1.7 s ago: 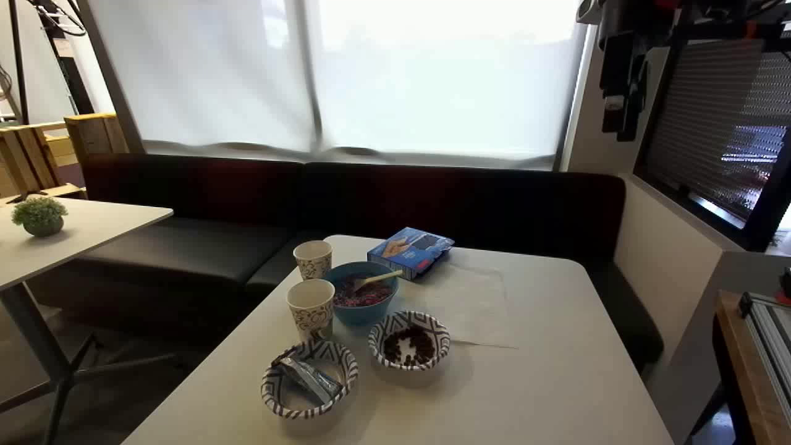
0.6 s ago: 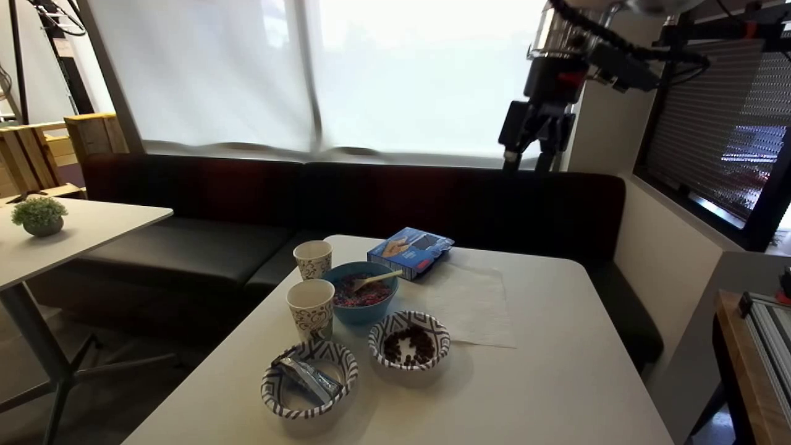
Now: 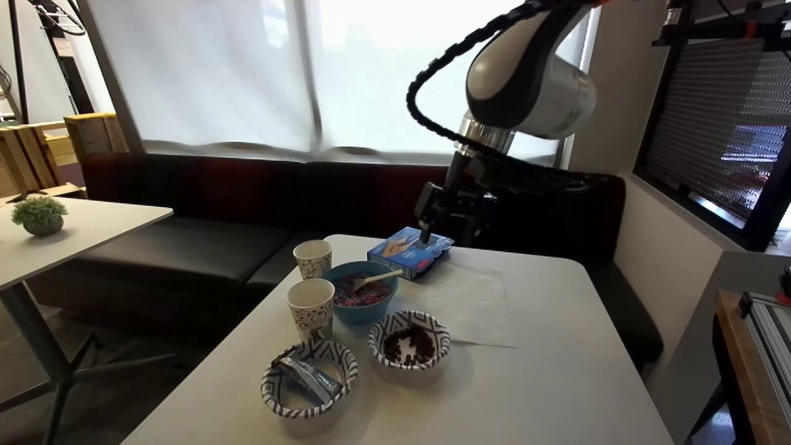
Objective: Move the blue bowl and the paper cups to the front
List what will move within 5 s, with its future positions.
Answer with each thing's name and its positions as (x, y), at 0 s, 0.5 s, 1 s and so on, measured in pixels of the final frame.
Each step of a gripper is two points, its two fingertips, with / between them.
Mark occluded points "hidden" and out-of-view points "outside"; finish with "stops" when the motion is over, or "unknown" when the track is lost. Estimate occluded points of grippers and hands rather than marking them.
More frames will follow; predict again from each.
blue bowl with cereal and spoon: (361, 293) (361, 293) (361, 293) (361, 293) (361, 293) (360, 293) (360, 293) (359, 295) (365, 297) (382, 298) (408, 308)
patterned paper bowl with dark food: (409, 345) (409, 345) (409, 345) (409, 345) (409, 345) (409, 345) (409, 345) (409, 345) (412, 346) (420, 352) (438, 373)
gripper: (465, 244)/(427, 241) (426, 271)/(389, 265) (420, 273)/(383, 267) (411, 283)/(378, 275) (400, 284)/(387, 281) (403, 286)/(392, 283) (399, 287)/(393, 285) (395, 287)/(393, 286) (401, 289)/(399, 288) (421, 288)/(419, 288) (447, 298)/(445, 298)

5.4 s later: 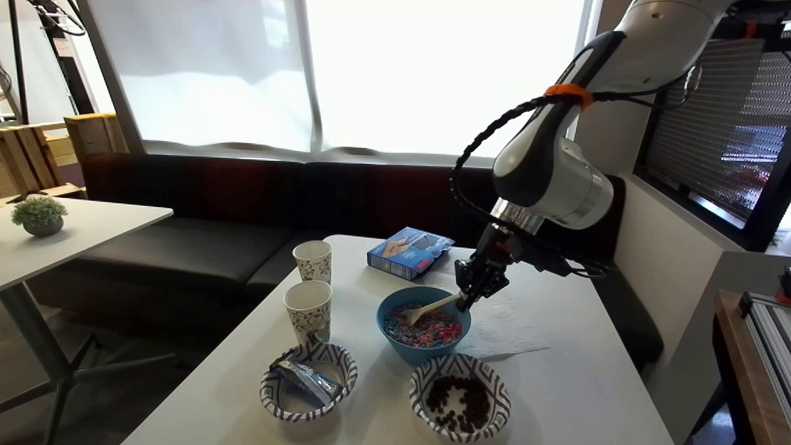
blue bowl with cereal and spoon: (423, 324) (452, 332) (463, 331) stops
patterned paper bowl with dark food: (459, 399) (472, 414) stops
gripper: (462, 310)/(460, 310) (487, 316)/(485, 316) (503, 309)/(498, 308) (496, 282)/(472, 275) (485, 240)/(454, 239) (475, 206)/(445, 213) (464, 206)/(442, 216) (410, 212)/(400, 225) (351, 232)/(350, 254) (338, 233)/(339, 256) (331, 237)/(331, 260)

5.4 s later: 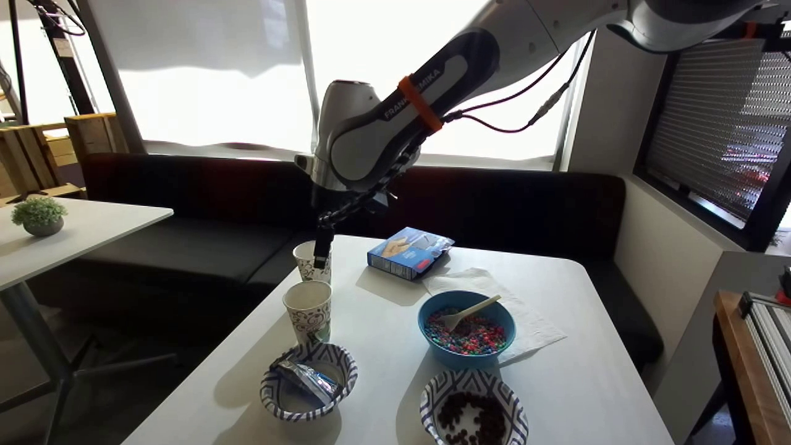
gripper: (324, 242)/(321, 265) (319, 244)/(309, 266) (325, 249)/(313, 268) (327, 258)/(315, 277) (329, 264)/(317, 283) (323, 260)/(309, 278) (320, 259)/(305, 276) (321, 263)/(306, 278) (322, 261)/(305, 275) (320, 267)/(306, 279) (322, 269)/(312, 282)

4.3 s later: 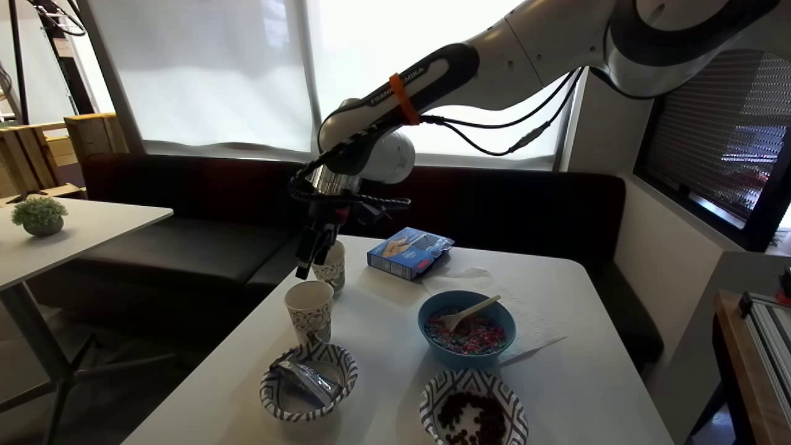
gripper: (319, 265)/(303, 277) (322, 269)/(310, 281) (323, 267)/(315, 282) (316, 265)/(310, 284) (313, 266)/(309, 289) (318, 267)/(315, 292) (325, 271)/(322, 293) (326, 273)/(324, 292) (324, 274)/(321, 292) (316, 280)/(313, 299) (310, 285)/(308, 301)

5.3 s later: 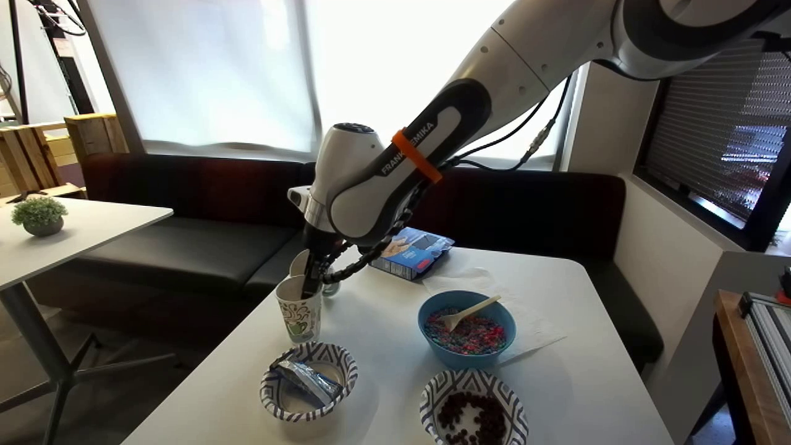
patterned paper cup: (299, 308) (301, 305) (313, 299) (317, 300) (321, 302) (324, 301) (323, 292) (326, 293) (347, 281) (378, 278) (404, 288)
patterned paper cup: (314, 273) (318, 271) (325, 268) (327, 269) (329, 269) (331, 270) (330, 273) (333, 273) (351, 266) (384, 265) (408, 269)
gripper: (309, 286)/(307, 297) (315, 274)/(312, 289) (330, 264)/(326, 284) (334, 267)/(331, 288) (333, 275)/(330, 292) (332, 280)/(330, 289) (327, 279)/(327, 280) (329, 280)/(329, 281) (350, 270)/(350, 271) (381, 266)/(381, 267) (406, 276)/(406, 278)

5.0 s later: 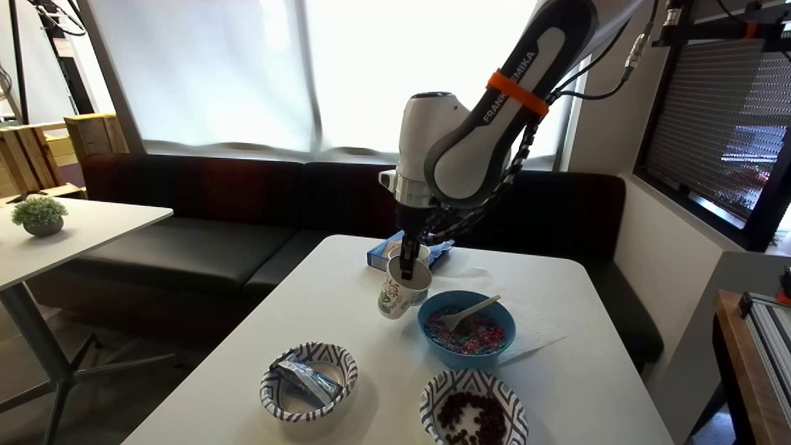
patterned paper cup: (404, 288) (409, 291) (403, 298) (394, 297) (394, 297) (394, 297) (394, 297) (394, 297) (393, 297) (388, 296) (383, 294)
patterned paper cup: (408, 269) (416, 274) (420, 281) stops
gripper: (406, 276)/(406, 278) (413, 280)/(413, 282) (415, 271)/(411, 288) (413, 260)/(407, 285) (409, 256)/(401, 280) (411, 240)/(403, 263) (408, 244)/(409, 270) (397, 249)/(401, 273) (392, 270)/(393, 279) (382, 273)/(383, 274) (382, 272)/(382, 273)

